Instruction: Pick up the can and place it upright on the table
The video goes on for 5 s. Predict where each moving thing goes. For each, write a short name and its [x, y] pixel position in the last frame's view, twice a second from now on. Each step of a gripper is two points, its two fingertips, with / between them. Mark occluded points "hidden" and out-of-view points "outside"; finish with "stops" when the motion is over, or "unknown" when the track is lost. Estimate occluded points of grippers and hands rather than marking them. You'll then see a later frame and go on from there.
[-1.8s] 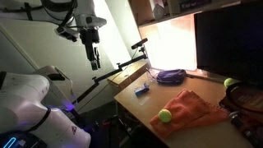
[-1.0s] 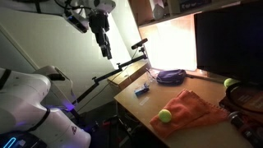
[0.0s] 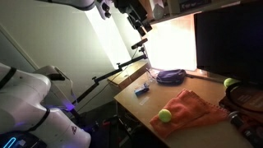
gripper: [150, 30]/[144, 35] [151, 31]/[145, 36] [169, 41]/[161, 42] [188, 62]/[175, 53] [189, 66]/[176, 56] [180, 68]/[172, 53] [179, 74]/[176, 53] [196, 66]/[194, 41] [213, 71]/[210, 43] [213, 74]/[210, 46] [212, 77]/[211, 51]

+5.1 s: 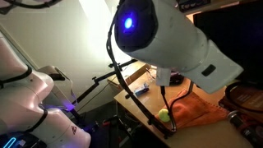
tennis ball can: [248, 131] [248, 131] [248, 131] [248, 131] [248, 131] [248, 131] [247, 131] [246, 131] [246, 129] [244, 123] [236, 114]
gripper: [215, 81]/[215, 55] [230, 101]/[234, 77] [242, 118]/[251, 96] [257, 124]/outside [257, 129]/outside [253, 142]/outside [250, 140]/[261, 124] [248, 142]/[258, 127] [251, 138]/[258, 128] [252, 128]/[254, 123] [237, 117]/[238, 113]

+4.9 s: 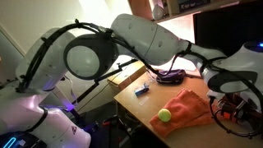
tennis ball can: [239, 116] [229, 108] [218, 100] [207, 92] [205, 92] [206, 93] [207, 95] [210, 97] [215, 100] [221, 102] [224, 102]
gripper: [242, 121]/[244, 116] [221, 105]/[222, 101] [204, 95]/[206, 91] [194, 85]/[197, 82] [201, 90]/[205, 86] [202, 94]/[207, 91] [202, 92]/[207, 89] [205, 92]/[210, 90] [211, 93]/[216, 91] [218, 97]/[224, 94] [218, 99]/[224, 97]

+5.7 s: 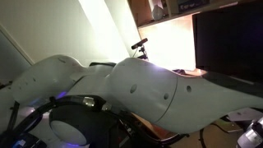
gripper: [219, 100]/[225, 98] [226, 102]/[232, 100] [227, 102]/[234, 100] [228, 101]/[234, 100] [227, 97]/[233, 95] [228, 94]/[234, 93] [227, 94]/[233, 93] [226, 95]/[232, 93] [226, 95]/[232, 93] [223, 95]/[237, 90] [221, 93]/[245, 84]

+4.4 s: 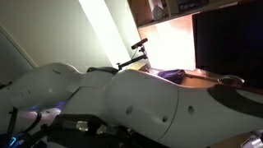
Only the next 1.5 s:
gripper: [224, 95]/[236, 92] [221, 94]/[245, 84] [221, 93]/[244, 83] [219, 96]/[241, 85]

